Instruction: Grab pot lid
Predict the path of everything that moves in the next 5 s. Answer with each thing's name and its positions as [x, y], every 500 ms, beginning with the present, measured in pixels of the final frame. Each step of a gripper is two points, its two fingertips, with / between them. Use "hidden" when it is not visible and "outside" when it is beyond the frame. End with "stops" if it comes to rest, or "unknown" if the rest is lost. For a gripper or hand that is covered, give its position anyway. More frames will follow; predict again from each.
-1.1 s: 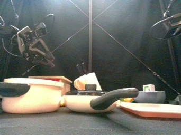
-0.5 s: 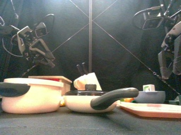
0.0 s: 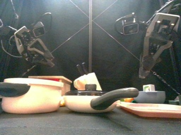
left gripper: [53, 58]/[53, 66] [52, 54]/[53, 61] [50, 49]/[53, 56] [48, 48]/[52, 56] [48, 49]/[51, 57] [47, 50]/[50, 58] [46, 51]/[50, 58] [46, 51]/[50, 59] [46, 52]/[50, 60] stops
right gripper: [142, 78]/[144, 77] [119, 78]/[120, 79] [95, 78]/[97, 81] [90, 71]/[92, 79] [92, 69]/[93, 79] [91, 65]/[91, 76] [89, 66]/[91, 74] [89, 74]/[90, 82] [88, 83]/[89, 89] [85, 83]/[87, 89] [85, 85]/[87, 88]

